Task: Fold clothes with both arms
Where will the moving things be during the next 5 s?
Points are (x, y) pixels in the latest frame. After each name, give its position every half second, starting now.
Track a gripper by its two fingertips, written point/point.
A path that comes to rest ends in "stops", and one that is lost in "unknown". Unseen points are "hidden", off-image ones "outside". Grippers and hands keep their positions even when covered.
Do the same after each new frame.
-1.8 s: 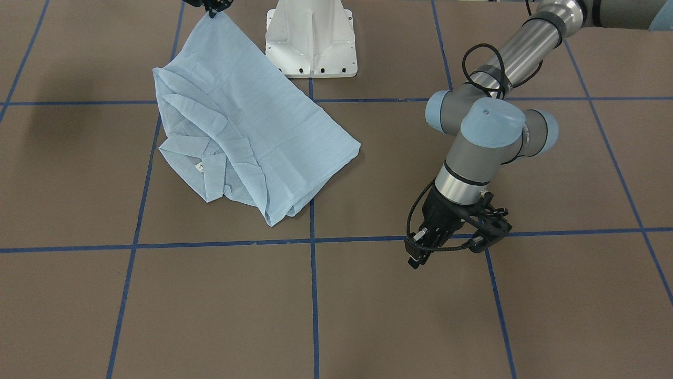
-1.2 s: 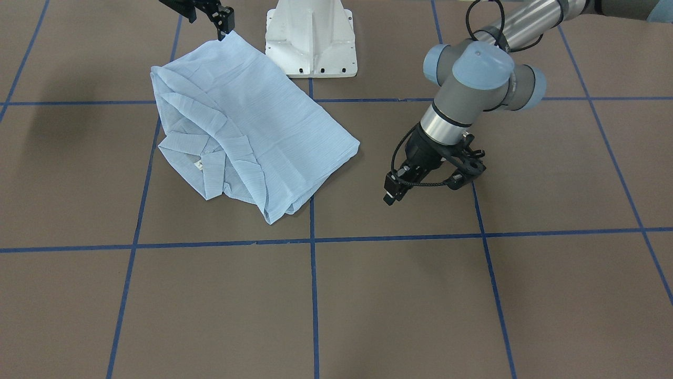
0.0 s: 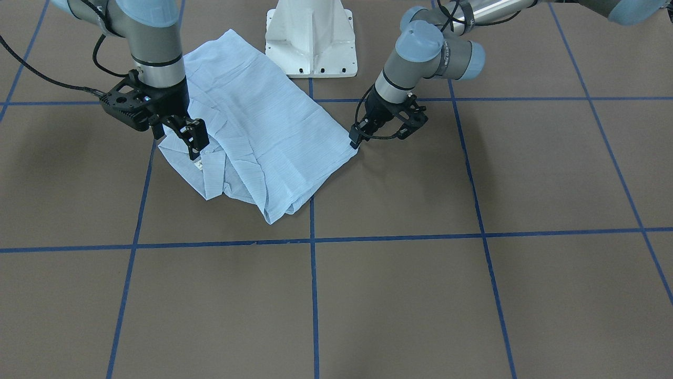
light blue shirt: (249, 128) (260, 137) (271, 146) (283, 155) (299, 179) (315, 204) (319, 210) stops
robot's left gripper: (364, 140)/(352, 147) (359, 138)/(350, 143) (358, 145)/(358, 145) (382, 184)/(382, 184) (394, 263)/(394, 263) (404, 297)/(401, 299) (452, 276)/(445, 279) (469, 259)/(462, 261) stops
robot's right gripper: (194, 158)/(162, 139) (193, 161)/(161, 142) (192, 163)/(160, 144) (192, 164)/(160, 145) (198, 164)/(166, 145) (226, 162)/(193, 147) (261, 154)/(226, 143) (295, 137)/(258, 135) (302, 124)/(268, 131) (302, 118)/(272, 126) (296, 118)/(267, 127)

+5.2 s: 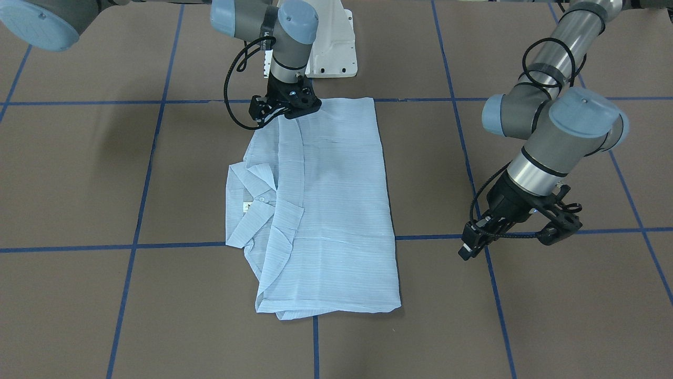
robot's left gripper: (470, 255)/(462, 258) (469, 255)/(462, 257) (468, 252)/(460, 255) (467, 247)/(459, 250) (468, 239)/(461, 242) (470, 238)/(462, 240) (470, 237)/(462, 240) (469, 233)/(461, 236) (468, 229)/(460, 232) (470, 228)/(460, 231) (476, 225)/(457, 231)
robot's right gripper: (290, 117)/(261, 126) (257, 116)/(226, 125) (239, 117)/(207, 125) (259, 128)/(225, 136) (289, 149)/(256, 158) (274, 156)/(240, 164) (225, 152)/(190, 161) (221, 145)/(183, 149) (258, 127)/(224, 117) (280, 114)/(258, 96) (287, 120)/(273, 100)

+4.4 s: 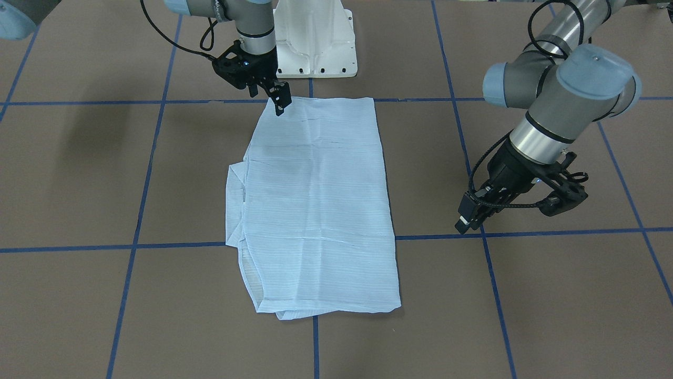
robot's left gripper: (470, 228)/(461, 231) (476, 225)/(457, 231) (477, 224)/(458, 231) (478, 224)/(458, 230) (480, 220)/(460, 227) (480, 220)/(460, 226) (479, 219)/(460, 225) (479, 218)/(459, 224) (478, 216)/(459, 223) (459, 201)/(439, 208) (405, 134)/(383, 141)
robot's right gripper: (279, 115)/(254, 98) (285, 118)/(271, 99) (288, 121)/(275, 102) (288, 118)/(275, 99) (287, 118)/(274, 99) (286, 116)/(274, 99) (285, 115)/(275, 100) (285, 112)/(278, 103) (282, 107)/(282, 107) (280, 108)/(280, 108) (274, 108)/(274, 107)

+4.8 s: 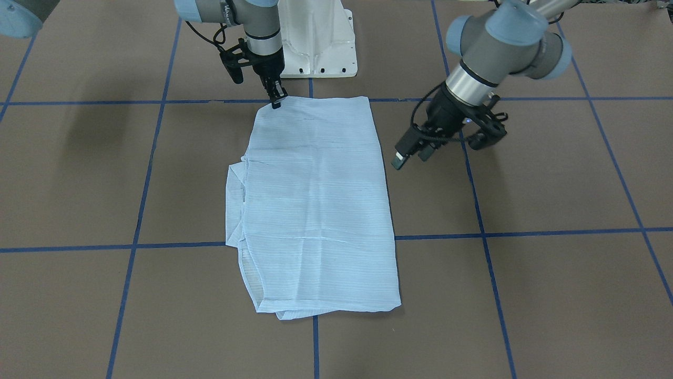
light blue shirt: (317, 208) (315, 208) (314, 208) (314, 208) (314, 208) (314, 208) (314, 205) (312, 204) (313, 224) (313, 240) (314, 244)
robot's left gripper: (419, 159)/(395, 166) (388, 111)/(370, 119) (373, 95)/(358, 103) (369, 95)/(355, 103) (366, 98)/(353, 105) (361, 103)/(358, 105) (355, 90)/(354, 90) (359, 98)/(359, 98) (373, 144)/(373, 145) (385, 195)/(385, 195) (389, 246)/(389, 246)
robot's right gripper: (276, 108)/(276, 107) (273, 107)/(272, 107) (273, 106)/(273, 106) (273, 106)/(273, 106) (273, 106)/(273, 105) (273, 106)/(273, 105) (272, 99)/(271, 98) (263, 102)/(263, 102) (253, 141)/(253, 140) (263, 207)/(262, 206) (262, 250)/(262, 250)

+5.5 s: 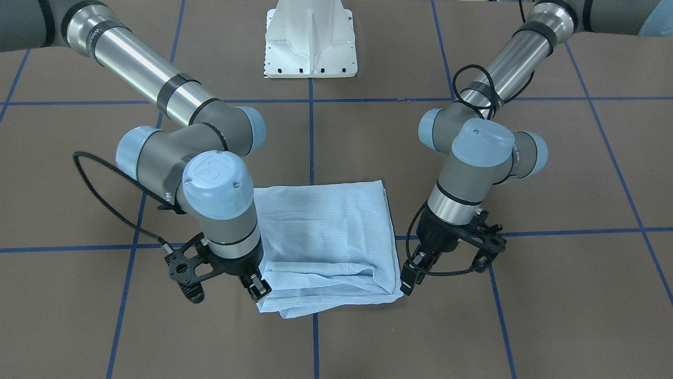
robot's left gripper: (411, 282)/(405, 289) (433, 289)/(415, 306) (474, 266)/(449, 273) (565, 237)/(532, 230) outside/(628, 191) outside/(665, 156) outside outside outside outside outside
robot's right gripper: (257, 291)/(245, 275) (237, 321)/(210, 286) (174, 329)/(142, 297) (54, 296)/(12, 279) outside outside outside outside outside outside outside

